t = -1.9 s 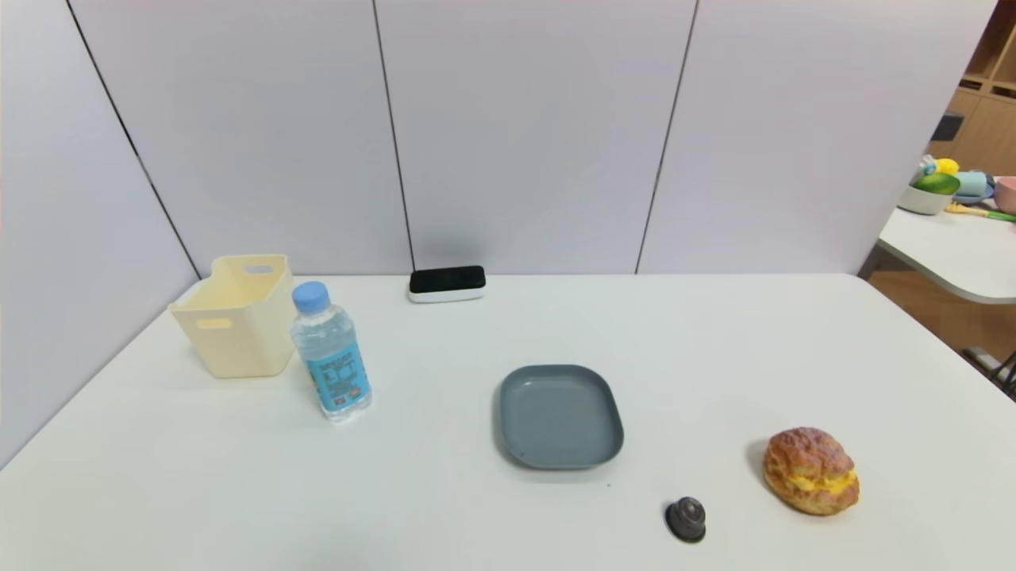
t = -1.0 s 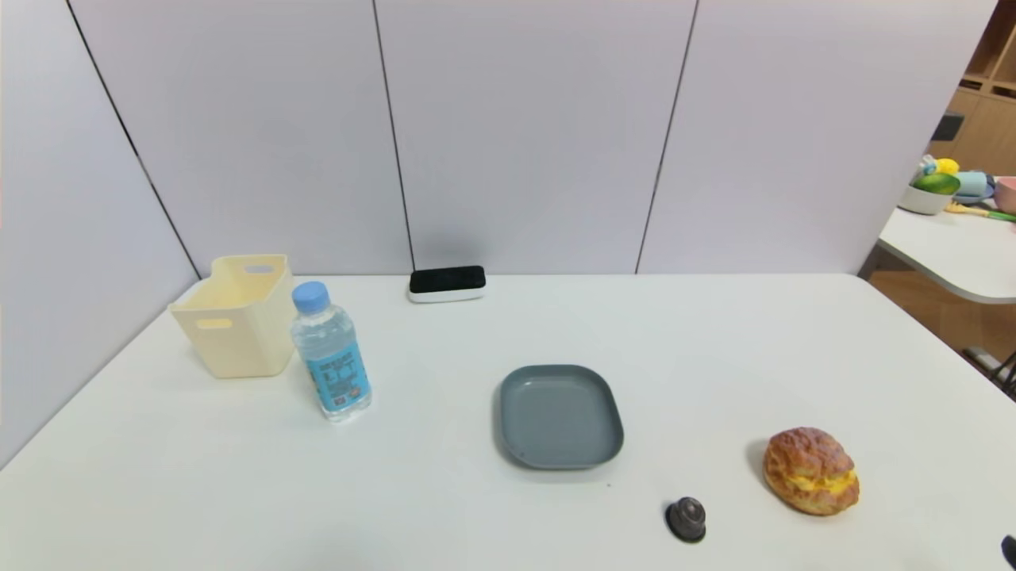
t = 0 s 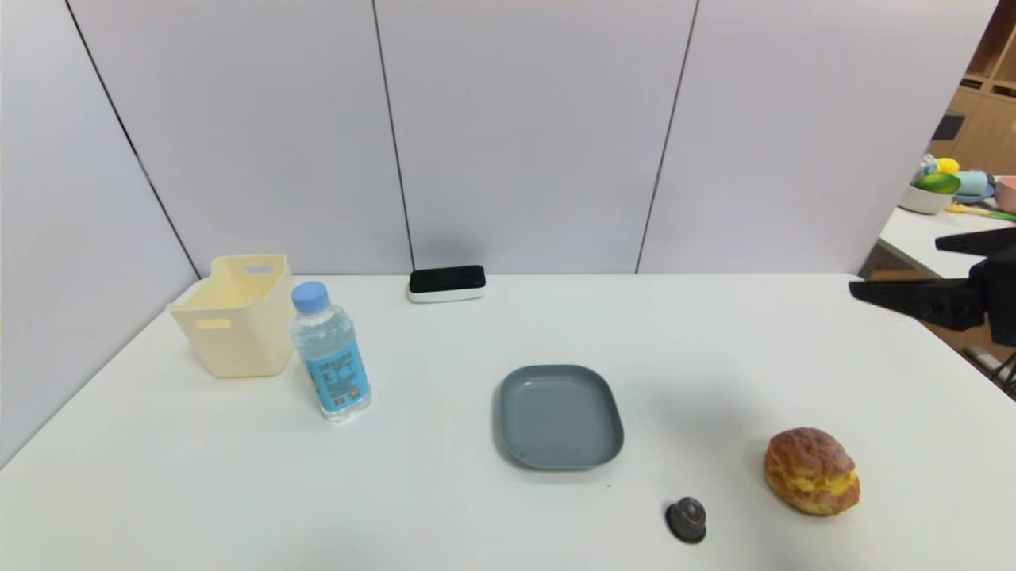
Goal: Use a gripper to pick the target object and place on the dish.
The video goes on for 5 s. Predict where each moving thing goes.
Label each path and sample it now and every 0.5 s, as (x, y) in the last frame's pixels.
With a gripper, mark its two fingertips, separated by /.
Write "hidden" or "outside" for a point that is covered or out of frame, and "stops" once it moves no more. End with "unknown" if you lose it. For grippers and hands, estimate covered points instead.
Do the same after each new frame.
golden cream puff pastry: (811, 471) (811, 471) (811, 471) (811, 471) (811, 471) (811, 471) (811, 471) (813, 472) (814, 473) (816, 466) (789, 406)
robot's right gripper: (865, 287)/(956, 243) (860, 421)/(931, 372) (846, 448)/(914, 402) (824, 465)/(889, 424) (815, 485)/(878, 444) (799, 488)/(860, 449) (781, 483)/(841, 447) (781, 491)/(841, 456) (792, 490)/(833, 466) (798, 467)/(827, 449) (773, 408)/(800, 390)

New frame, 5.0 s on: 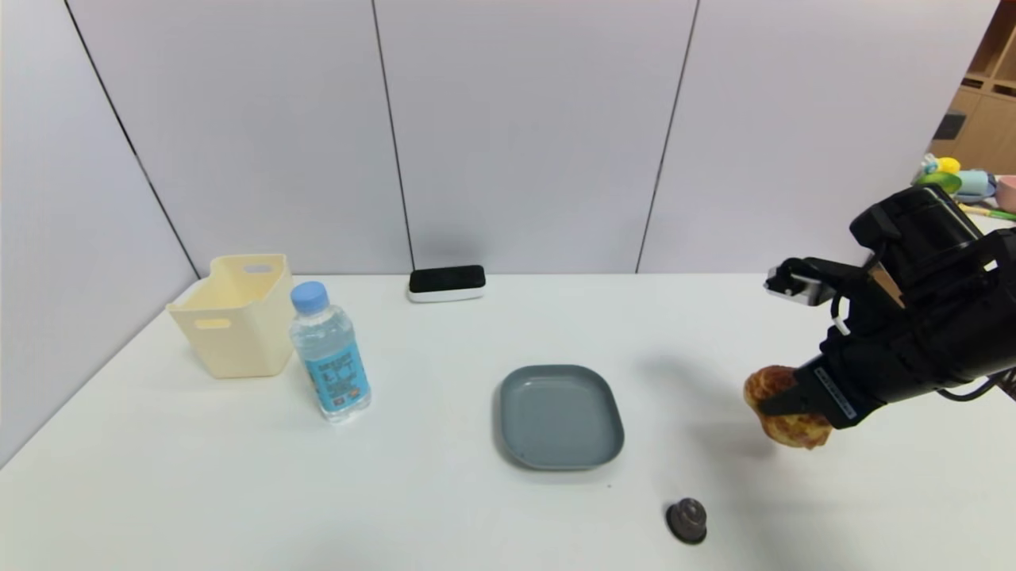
golden cream puff pastry: (789, 406) (759, 393) (728, 380) (654, 359) (569, 374) (547, 401) (545, 406) (547, 406) (549, 403) (553, 401) (546, 396)
robot's right gripper: (773, 408)/(800, 390) (773, 413)/(800, 394) (730, 396)/(753, 374) (639, 361)/(660, 336) (548, 375)/(567, 348) (530, 411)/(548, 383) (533, 411)/(551, 384) (535, 409)/(552, 382) (535, 410)/(553, 383) (536, 410)/(554, 382) (533, 419)/(565, 372)

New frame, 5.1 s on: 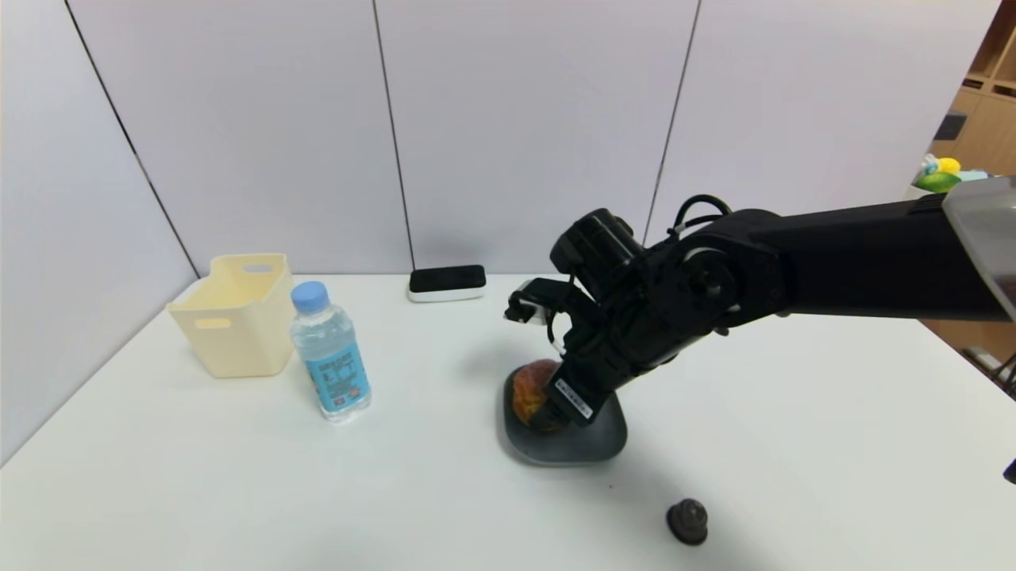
robot's right gripper: (533, 419)/(566, 371) (535, 414)/(573, 357) (592, 317)/(641, 264) (824, 225)/(919, 181) outside outside stops

